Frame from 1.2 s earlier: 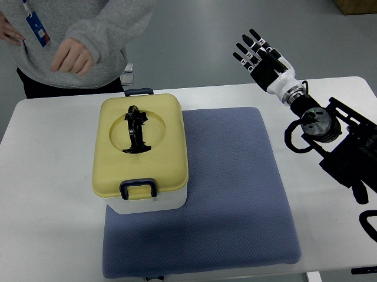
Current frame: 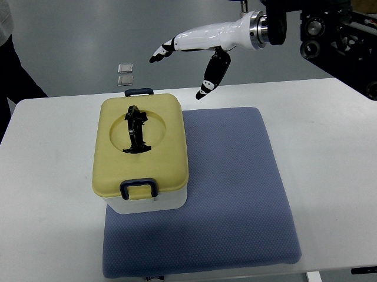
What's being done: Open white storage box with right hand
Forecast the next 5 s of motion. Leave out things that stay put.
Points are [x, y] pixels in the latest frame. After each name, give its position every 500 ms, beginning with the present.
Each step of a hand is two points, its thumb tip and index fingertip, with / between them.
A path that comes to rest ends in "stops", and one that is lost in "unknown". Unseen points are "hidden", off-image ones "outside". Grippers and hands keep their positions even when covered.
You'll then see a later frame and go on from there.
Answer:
yellow lid with black handle: [141, 145] [141, 145] [141, 145] [137, 145] [134, 146] [143, 143] [205, 124] [267, 104] [250, 146] [242, 154] [242, 156]
white and black robot hand: [197, 98]/[150, 61] [178, 120]/[126, 89] [161, 139]/[108, 112] [148, 135]/[108, 118] [136, 131]/[108, 124] [139, 124]/[122, 125] [206, 105]/[190, 106] [273, 86]/[257, 86] [264, 130]/[249, 128] [252, 147]/[222, 120] [247, 62]/[249, 50]

